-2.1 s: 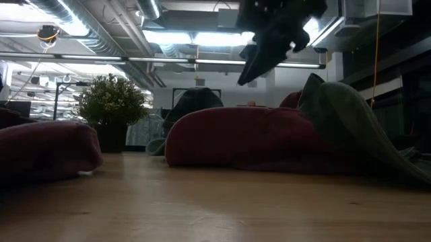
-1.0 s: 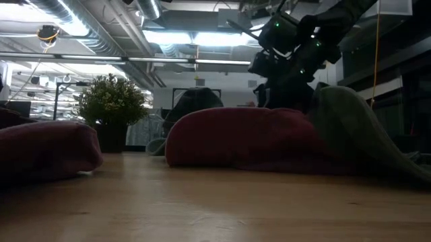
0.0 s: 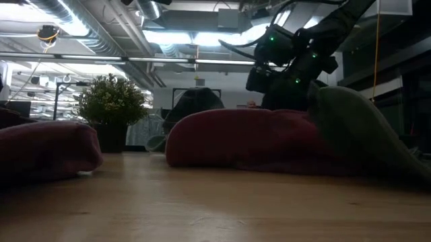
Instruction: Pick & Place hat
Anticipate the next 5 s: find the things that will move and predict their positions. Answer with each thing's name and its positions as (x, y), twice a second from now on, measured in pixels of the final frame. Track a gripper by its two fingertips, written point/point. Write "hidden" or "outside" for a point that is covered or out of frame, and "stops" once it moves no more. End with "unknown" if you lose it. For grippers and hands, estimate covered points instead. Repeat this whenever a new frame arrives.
dark green baseball cap: (212, 136) (195, 113) (188, 63) (194, 35) (190, 33) (190, 35) (174, 44) (159, 54) (155, 65) (172, 65) (181, 60)
robot's left gripper: (171, 4)/outside (164, 13)/(163, 5) (166, 11)/(162, 10) outside/(174, 3) outside outside (167, 6)/(167, 6) (154, 31)/(154, 31) (143, 51)/(143, 51) (157, 45)/(157, 45) (167, 38)/(167, 38)
robot's right gripper: (255, 144)/(255, 144) (217, 89)/(217, 89) (190, 17)/(190, 18) outside outside outside outside outside (190, 7)/(197, 18) (193, 14)/(202, 23) (197, 40)/(206, 46)

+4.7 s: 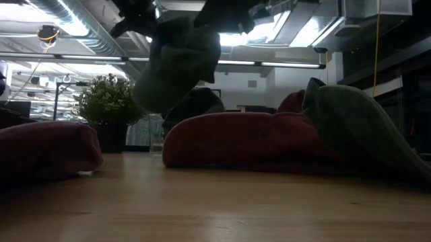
dark green baseball cap: (179, 62) (182, 59) (186, 56) (191, 54) (195, 51) (192, 54) (183, 50) (176, 30) (187, 12) (204, 14) (205, 23)
robot's left gripper: (163, 43)/(163, 42) (169, 36)/(169, 36) (162, 42)/(162, 42) (171, 33)/(172, 32) (175, 30)/(175, 29) (177, 27)/(178, 26) (168, 33)/(169, 32) (163, 17)/(163, 17) outside outside outside
robot's right gripper: (195, 27)/(204, 34) (190, 36)/(198, 48) (191, 15)/(199, 26) (192, 25)/(202, 28) (198, 34)/(208, 34) (201, 39)/(201, 39) (193, 15)/(193, 15) outside outside outside outside

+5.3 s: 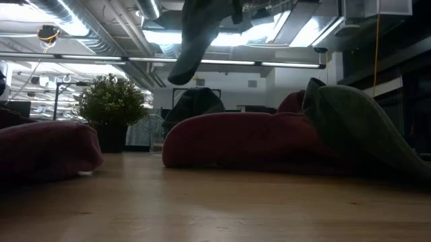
dark green baseball cap: (201, 26) (206, 20) (201, 16) (172, 17) (159, 17) (147, 17) (152, 19) (144, 16) (132, 11) (149, 22) (147, 24)

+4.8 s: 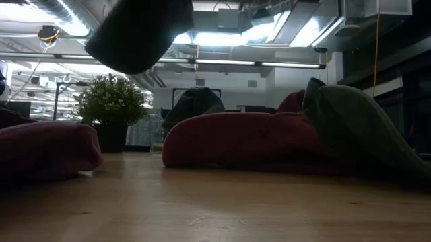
dark green baseball cap: (143, 24) (154, 26) (147, 18) (152, 21) (153, 19) (147, 17) (141, 15) (149, 23) (183, 44) (209, 61) (213, 61)
robot's left gripper: outside outside outside outside outside outside outside outside (184, 10)/outside (187, 11)/(190, 8) (187, 11)/(189, 8)
robot's right gripper: outside outside outside outside outside outside outside outside (202, 10)/(202, 10) (209, 19)/(209, 19) (215, 29)/(215, 29)

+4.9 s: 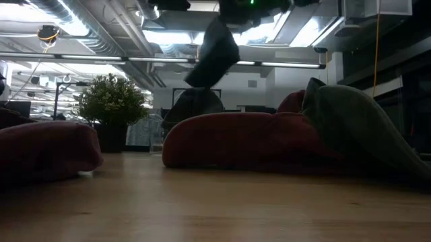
dark green baseball cap: (214, 56) (211, 78) (206, 86) (205, 98) (204, 89) (202, 98) stops
robot's right gripper: (217, 21)/(217, 21) (208, 51)/(209, 51) (204, 63)/(205, 63) (206, 78)/(207, 78) (208, 64)/(209, 64) (204, 79)/(204, 79) (203, 103)/(204, 103) (205, 102)/(206, 102) (207, 85)/(210, 90) (206, 60)/(209, 63) (202, 81)/(202, 81)

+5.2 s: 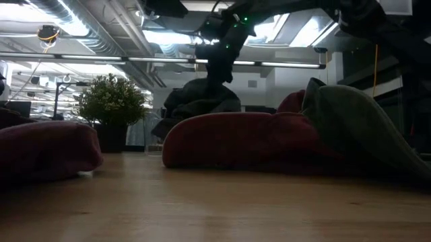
robot's left gripper: (184, 17)/(187, 14) (184, 17)/(187, 14) (184, 17)/(187, 14) (184, 18)/(187, 14) (182, 21)/(186, 18) (182, 23)/(185, 19) (183, 21)/(187, 15) (182, 22)/(184, 12) (173, 14)/outside (172, 10)/outside (173, 12)/outside
robot's right gripper: (206, 94)/(206, 94) (204, 111)/(204, 111) (208, 98)/(208, 99) (228, 68)/(229, 75) (253, 46)/(252, 54) (286, 47)/(287, 55) (313, 61)/(317, 72) (313, 59)/(323, 71) (314, 75)/(326, 86) (309, 98)/(321, 106) (319, 104)/(327, 109)

